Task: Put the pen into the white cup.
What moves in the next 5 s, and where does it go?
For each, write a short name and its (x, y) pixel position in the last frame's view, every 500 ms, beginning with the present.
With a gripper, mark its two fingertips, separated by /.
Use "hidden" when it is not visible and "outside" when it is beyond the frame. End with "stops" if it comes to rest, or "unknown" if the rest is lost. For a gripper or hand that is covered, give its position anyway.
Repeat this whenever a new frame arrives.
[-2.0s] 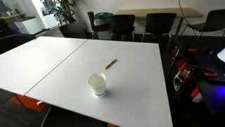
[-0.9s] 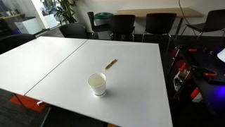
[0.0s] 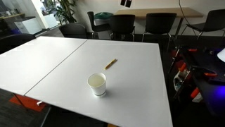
gripper: (122, 5)/(127, 7) (124, 21)/(133, 23) (124, 24)/(133, 27) (121, 30)/(130, 34) (115, 45)/(125, 48) (111, 50)/(120, 54) (110, 54)/(119, 58) (110, 57)/(119, 61) (109, 60)/(118, 63) (109, 62)/(116, 65) (111, 64)/(113, 65)

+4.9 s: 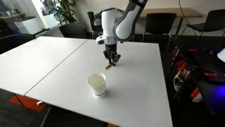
yellow pen: (111, 65) (111, 65) (108, 63) (106, 62) (100, 63) (95, 62) (91, 58) (92, 58) (95, 58) (95, 61) (94, 65)
gripper: (110, 64)/(114, 65) (111, 64)/(112, 64) (107, 63)/(109, 64) (106, 62)/(107, 62) (101, 63)/(102, 64) (96, 63)/(97, 63) (91, 59)/(93, 60) (90, 58)/(91, 59) (95, 60)/(97, 60) (98, 62)/(100, 62) (99, 68)/(101, 68)

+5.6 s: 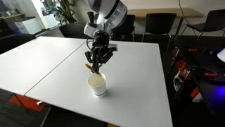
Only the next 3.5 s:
yellow pen: (94, 70) (94, 72) (94, 75) (95, 79) (98, 85) stops
gripper: (94, 73)/(96, 73) (94, 74)/(96, 74) (95, 76)/(97, 76) (95, 80)/(97, 80) (89, 80)/(101, 80) (83, 74)/(101, 75) (76, 57)/(91, 62) (82, 40)/(91, 46)

